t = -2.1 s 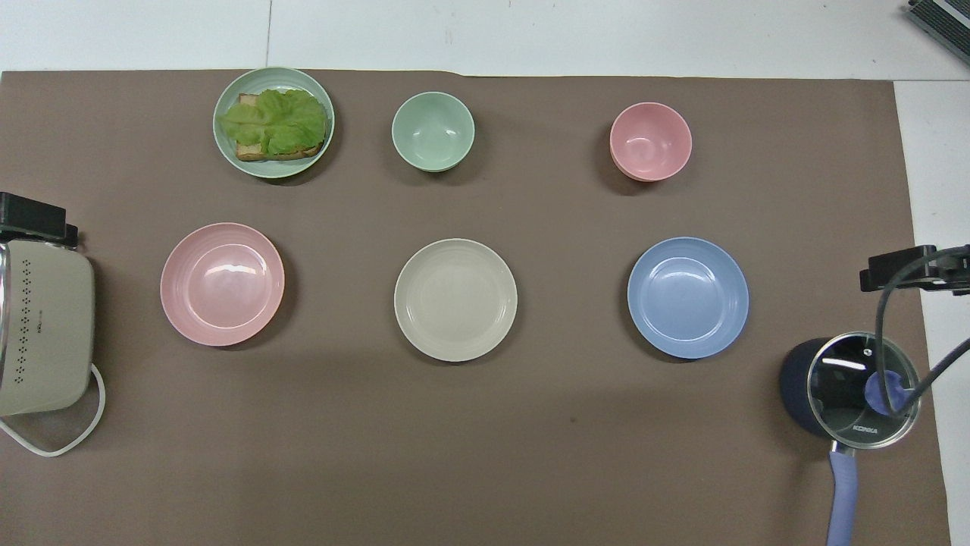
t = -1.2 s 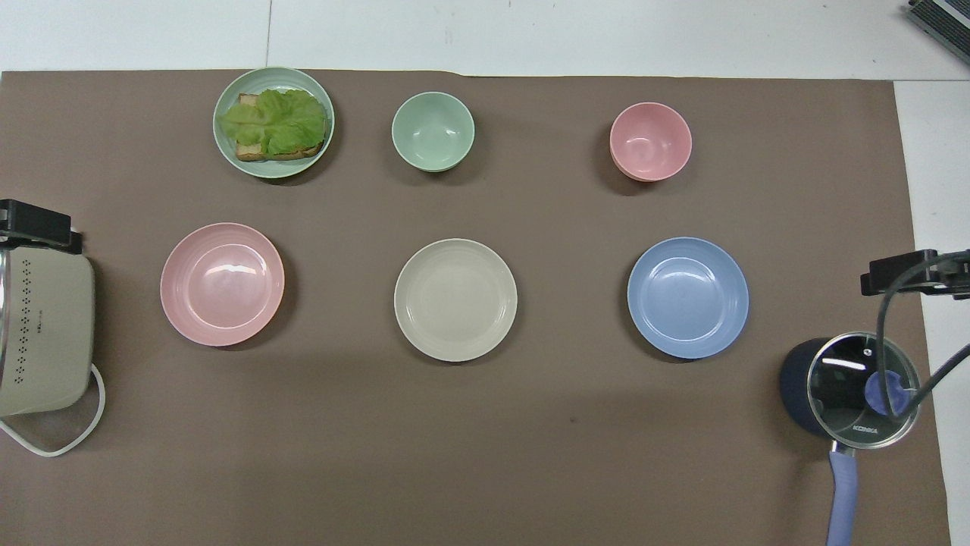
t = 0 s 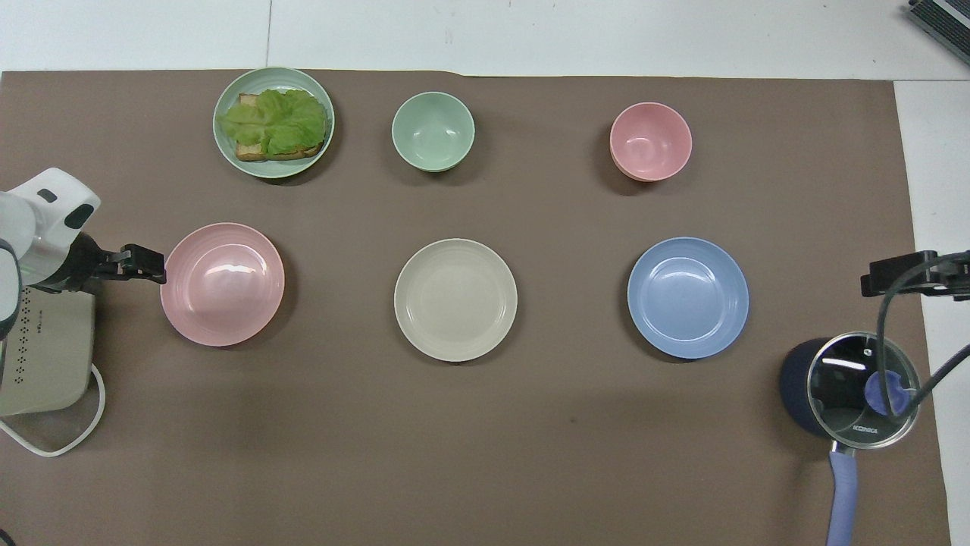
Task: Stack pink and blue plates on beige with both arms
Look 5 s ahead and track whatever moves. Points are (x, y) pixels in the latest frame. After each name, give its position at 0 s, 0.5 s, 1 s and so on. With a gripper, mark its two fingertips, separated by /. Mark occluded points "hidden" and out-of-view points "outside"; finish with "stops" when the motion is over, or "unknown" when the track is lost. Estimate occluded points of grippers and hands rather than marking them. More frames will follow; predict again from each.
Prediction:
pink plate: (223, 284) (223, 284) (223, 284) (226, 285) (240, 282) (281, 275) (352, 280) (421, 292) (453, 296) stops
robot's left gripper: (159, 275)/(98, 286) (182, 285)/(126, 296) (195, 297)/(142, 308) (179, 301)/(170, 303) (179, 298)/(173, 299) (210, 282)/(207, 282) (288, 287)/(285, 288) (365, 294)/(362, 294) (392, 300)/(389, 300) (405, 299)/(391, 300) (413, 289)/(362, 295)
robot's right gripper: (955, 290)/(869, 286) (954, 292)/(868, 288) (954, 292)/(868, 288) (954, 293)/(868, 289) (954, 293)/(868, 289) (955, 293)/(869, 289) (958, 291)/(874, 286) (893, 270)/(819, 267) (830, 252)/(767, 250) (793, 268)/(735, 269) (761, 280)/(710, 282)

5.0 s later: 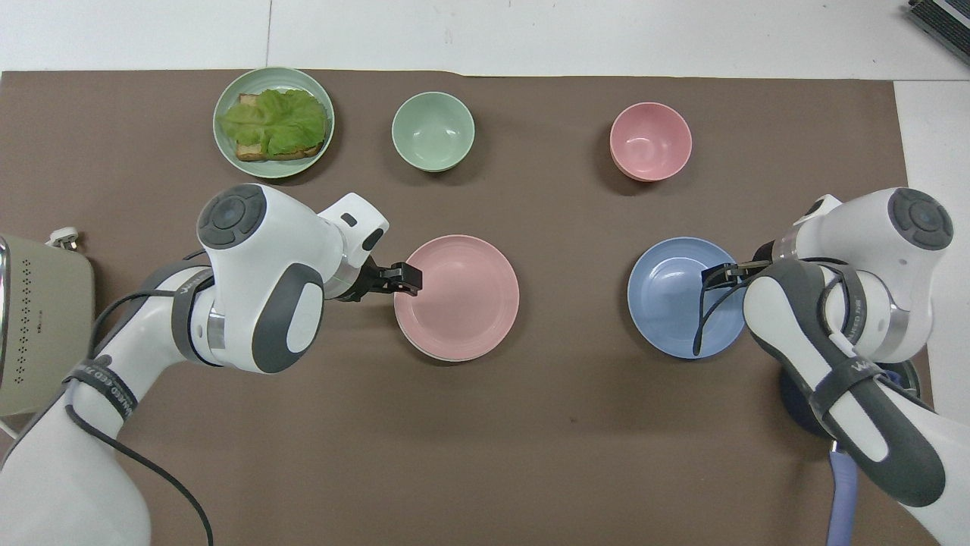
blue plate: (688, 297) (688, 297) (682, 294) (672, 282) (656, 269) (573, 270) (486, 276) (481, 289) (470, 299) (456, 306) (459, 304)
robot's left gripper: (410, 286)/(358, 292) (288, 239)/(234, 246) (203, 221)/(141, 226) (134, 214)/(59, 219) (97, 217)/(14, 222) (91, 224)/(8, 231) (91, 224)/(7, 231) (93, 231)/(9, 237) stops
robot's right gripper: (757, 280)/(707, 283) (753, 281)/(706, 286) (735, 284)/(717, 285) (735, 272)/(732, 272) (725, 253)/(723, 253) (631, 251)/(628, 252) (549, 267)/(546, 268) (543, 278)/(541, 278) (533, 288)/(530, 288) (517, 295)/(514, 296) (519, 292)/(517, 292)

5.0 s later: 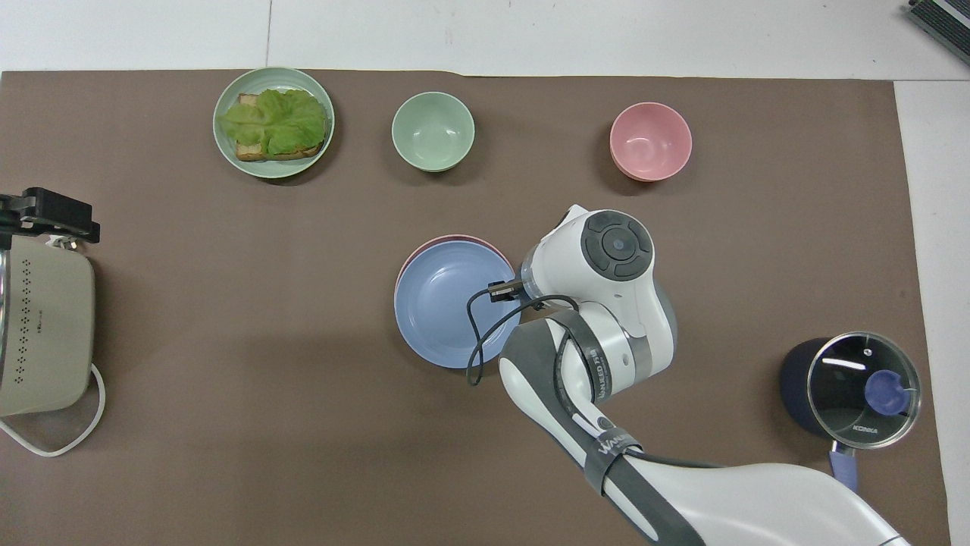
robot's right gripper: (518, 293)/(515, 294) (527, 283)/(524, 283) (521, 287)/(518, 287) (534, 282)/(501, 288) (645, 229)/(588, 232) (721, 219)/(655, 218) (835, 230)/(756, 220) (953, 256)/(865, 234) (954, 271)/(869, 260) (951, 273)/(865, 264) (963, 276)/(878, 264)

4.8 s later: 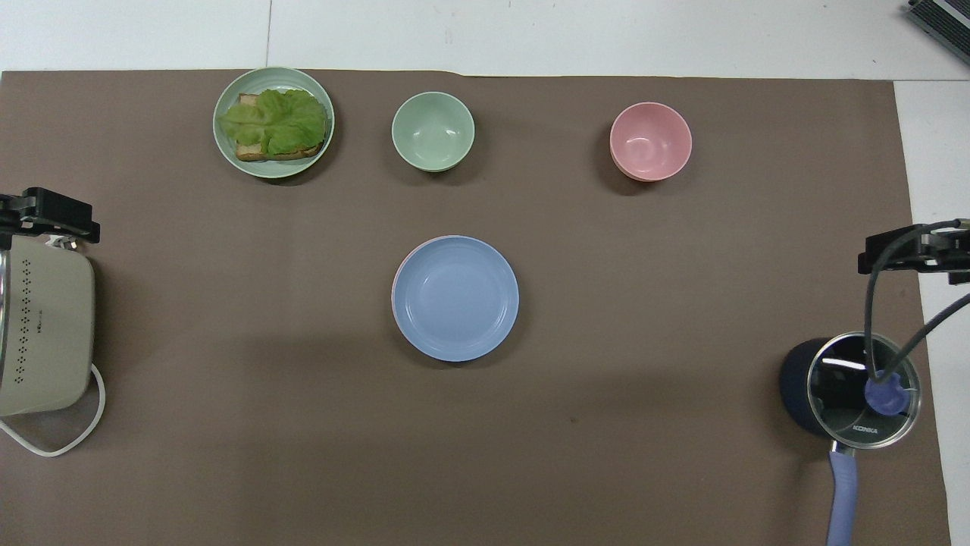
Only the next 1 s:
robot's right gripper: (955, 274)/(870, 263) (963, 282)/(877, 271) outside/(882, 297)

